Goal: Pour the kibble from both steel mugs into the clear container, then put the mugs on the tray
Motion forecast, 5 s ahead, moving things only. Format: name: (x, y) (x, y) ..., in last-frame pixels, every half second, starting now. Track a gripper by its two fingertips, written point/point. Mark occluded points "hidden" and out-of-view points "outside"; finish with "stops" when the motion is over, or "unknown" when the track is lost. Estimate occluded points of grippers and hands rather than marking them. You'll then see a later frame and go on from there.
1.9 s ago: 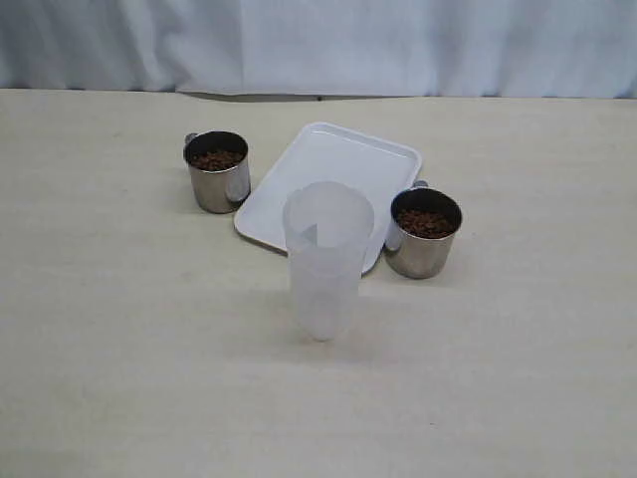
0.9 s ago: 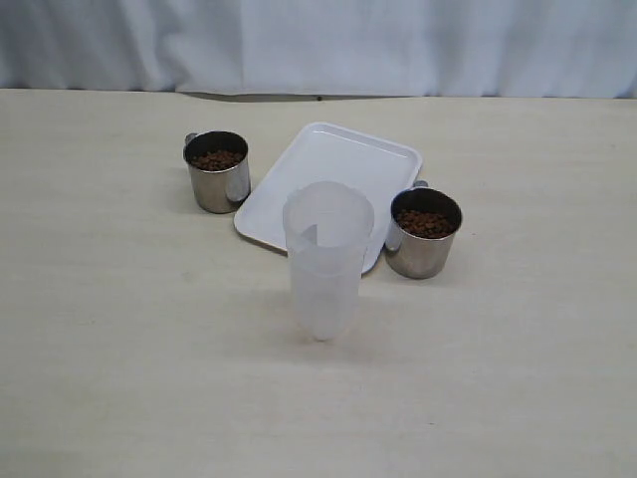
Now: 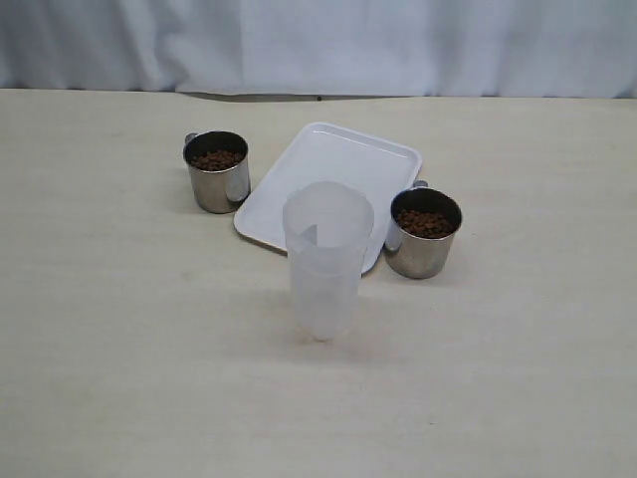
robot's left gripper: outside outside outside (70, 225)/(70, 225) (121, 212)/(121, 212) (169, 200)/(169, 200) (188, 195)/(189, 197) (174, 173)/(207, 206) (179, 171)/(211, 198) (180, 160)/(212, 188) (198, 158)/(231, 184)

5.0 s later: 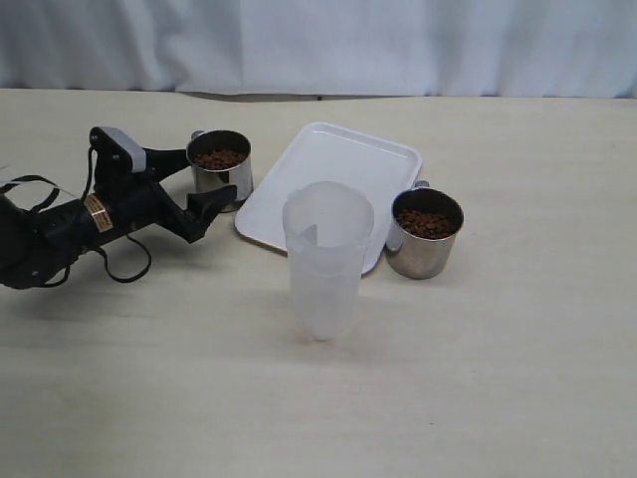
steel mug: (220, 170) (220, 169) (220, 169) (218, 167) (205, 131) (191, 85) (203, 99) (219, 119) (236, 138) (248, 146) (247, 153)
robot's left gripper: (198, 158)/(231, 184) (211, 151)/(243, 178) (220, 144)/(251, 171) (222, 144)/(254, 169) (222, 143)/(249, 166) (203, 47)/(239, 82) (244, 89)/(285, 143) (242, 102)/(279, 160) (255, 108)/(285, 174) (260, 113)/(287, 181) (251, 121)/(271, 190)

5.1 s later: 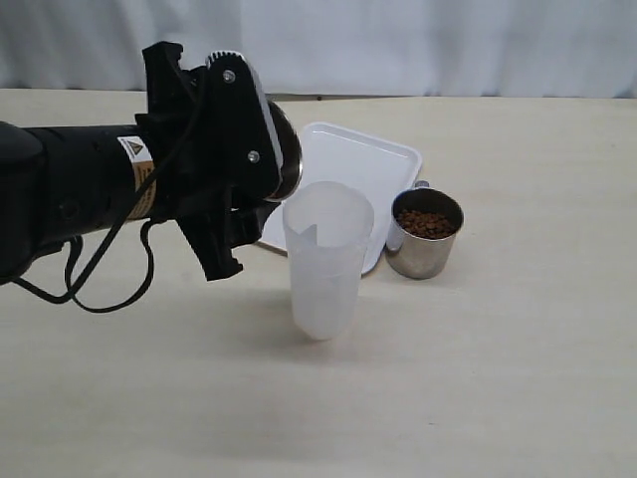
steel mug: (246, 154) (261, 144) (268, 137) (270, 131) (271, 127) (268, 125) (268, 125) (270, 130) (271, 133) (274, 128) (276, 126)
robot's left gripper: (252, 121)/(271, 190) (269, 88)/(288, 159) (283, 109)/(291, 178) (290, 92)/(293, 163) (293, 93)/(291, 163) (290, 90)/(288, 160) (290, 90)/(288, 160) (291, 98)/(287, 167) (297, 102)/(289, 168) (300, 98)/(288, 163) (302, 98)/(287, 162)

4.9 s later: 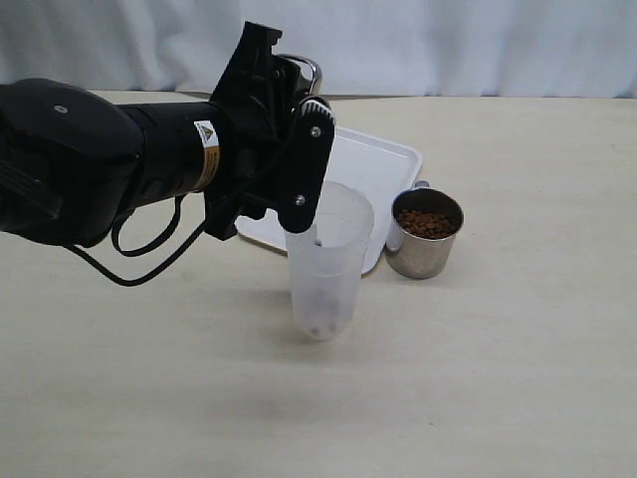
steel mug: (276, 126) (277, 125) (278, 125) (284, 120) (293, 112) (301, 106) (302, 104) (302, 103) (302, 103) (306, 105) (296, 129)
robot's left gripper: (302, 98)/(287, 162) (303, 99)/(286, 162) (304, 99)/(285, 161) (307, 100)/(284, 161) (315, 106)/(290, 166) (334, 81)/(309, 145) (336, 82)/(307, 144) (335, 81)/(303, 140) (335, 81)/(302, 139) (342, 86)/(307, 143) (333, 113)/(296, 164)

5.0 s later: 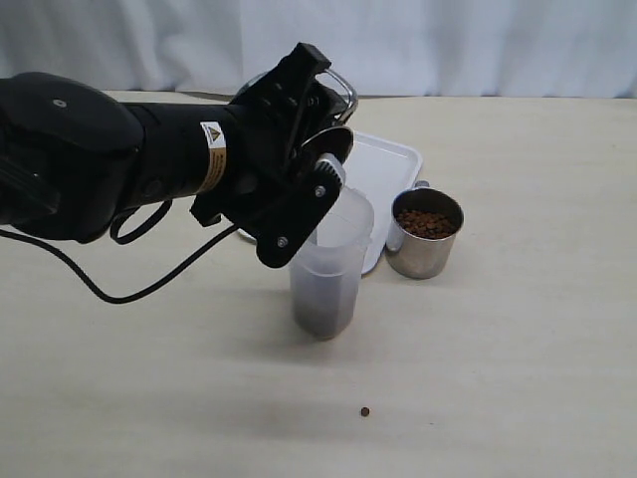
steel mug: (296, 129) (298, 130) (298, 130) (306, 130) (313, 129) (313, 127) (315, 127) (330, 133) (324, 129) (317, 121) (279, 82)
robot's left gripper: (333, 113)/(296, 164) (335, 114)/(295, 163) (335, 115)/(295, 162) (355, 118)/(310, 163) (356, 119)/(308, 159) (358, 123)/(306, 155) (358, 125)/(302, 149) (374, 134)/(314, 152) (372, 133)/(311, 147) (370, 124)/(317, 159) (321, 19)/(318, 109)

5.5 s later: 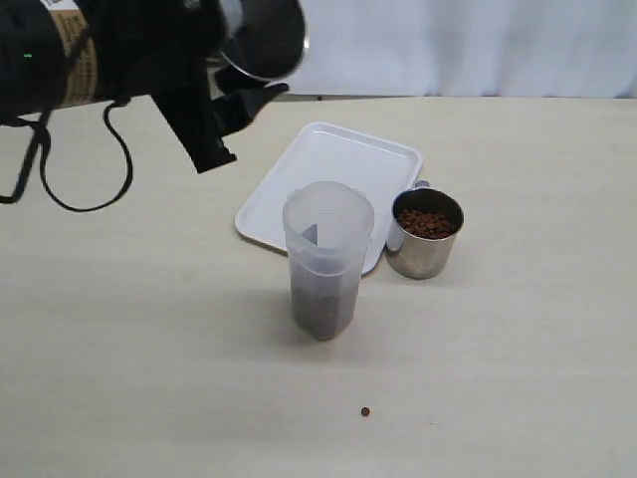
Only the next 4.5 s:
steel mug: (242, 42) (112, 117) (155, 172) (192, 189) (190, 193) (183, 193) stops
robot's left gripper: outside/(278, 74) (124, 90)/(168, 122) (161, 148)/(196, 171) (200, 166)/(228, 192) (198, 178)/(230, 204) (160, 184)/(185, 206) (122, 198)/(139, 203) (77, 180)/(77, 180) outside outside

